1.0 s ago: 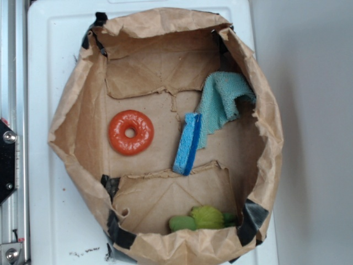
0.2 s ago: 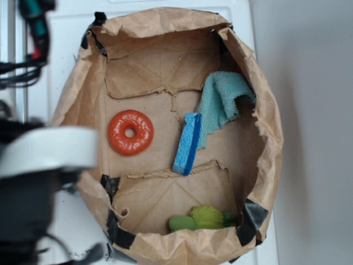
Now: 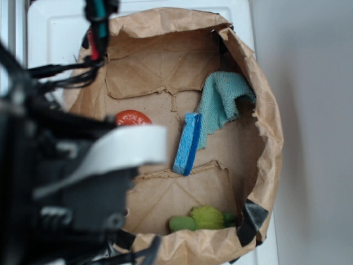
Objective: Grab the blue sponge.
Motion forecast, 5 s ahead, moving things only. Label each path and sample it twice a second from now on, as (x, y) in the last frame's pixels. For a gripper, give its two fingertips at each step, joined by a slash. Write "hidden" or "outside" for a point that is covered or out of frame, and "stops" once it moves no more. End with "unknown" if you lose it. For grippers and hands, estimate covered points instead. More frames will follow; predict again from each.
black robot gripper: (69, 202)/(108, 207) (136, 140)/(172, 128) (160, 127)/(196, 110) (163, 128)/(201, 115) (162, 139)/(202, 128) (166, 149)/(208, 140) (180, 147)/(224, 144) (182, 145)/(224, 149) (174, 145)/(212, 153) (185, 147)/(205, 153) (202, 143)/(220, 147)

